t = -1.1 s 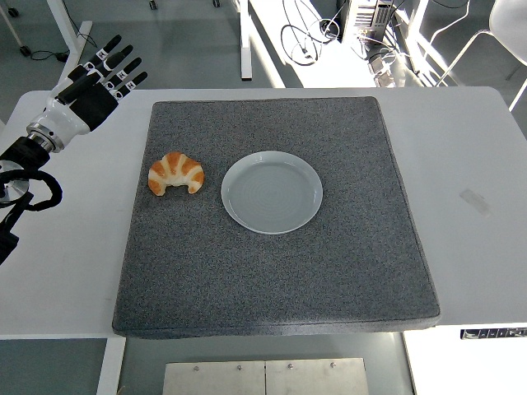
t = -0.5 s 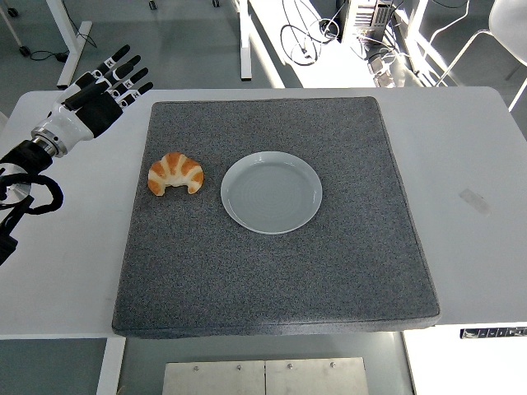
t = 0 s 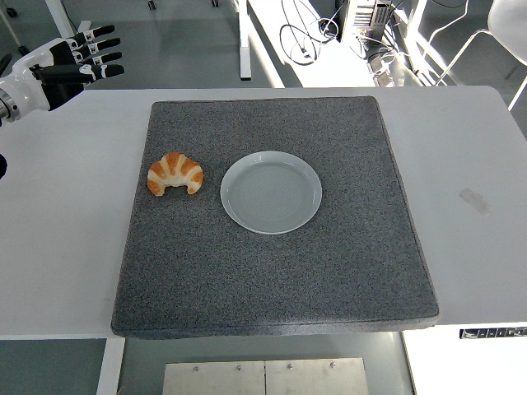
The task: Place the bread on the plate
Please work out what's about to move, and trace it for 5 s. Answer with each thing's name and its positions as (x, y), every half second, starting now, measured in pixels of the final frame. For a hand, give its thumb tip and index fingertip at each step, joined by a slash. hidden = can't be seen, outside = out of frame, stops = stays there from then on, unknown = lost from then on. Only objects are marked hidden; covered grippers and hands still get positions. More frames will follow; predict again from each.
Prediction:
croissant: (176, 173) (176, 173) (176, 173) (176, 173) (176, 173) (176, 173) (173, 169) (163, 137) (157, 89) (177, 74) (232, 94)
black and white robot hand: (123, 70)/(114, 28) (103, 107)/(107, 45) (124, 182)/(147, 123) (143, 188)/(160, 132) (166, 196)/(181, 139) (177, 192)/(189, 134) (183, 184)/(193, 140) (174, 148)/(183, 122) (169, 101)/(177, 72) (189, 88)/(200, 59) (242, 109)/(258, 80)

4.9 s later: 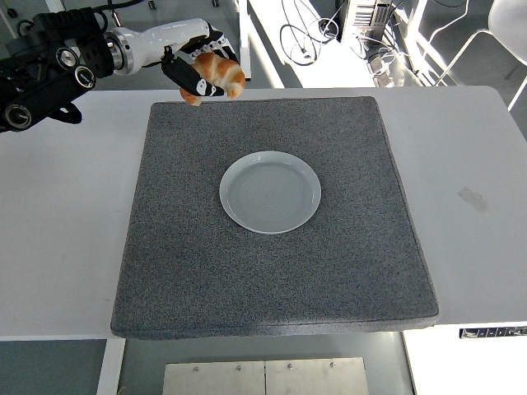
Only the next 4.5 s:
croissant: (212, 77) (290, 143) (284, 174) (267, 178) (270, 178) (273, 176) (272, 182) stops
black and white robot hand: (223, 92)/(238, 62) (297, 159)/(317, 133) (290, 189)/(311, 167) (272, 192)/(291, 171) (277, 192)/(295, 170) (284, 179)/(307, 140) (273, 135)/(290, 80) (227, 52)/(221, 17) (197, 46)/(178, 17) (177, 53)/(157, 35)

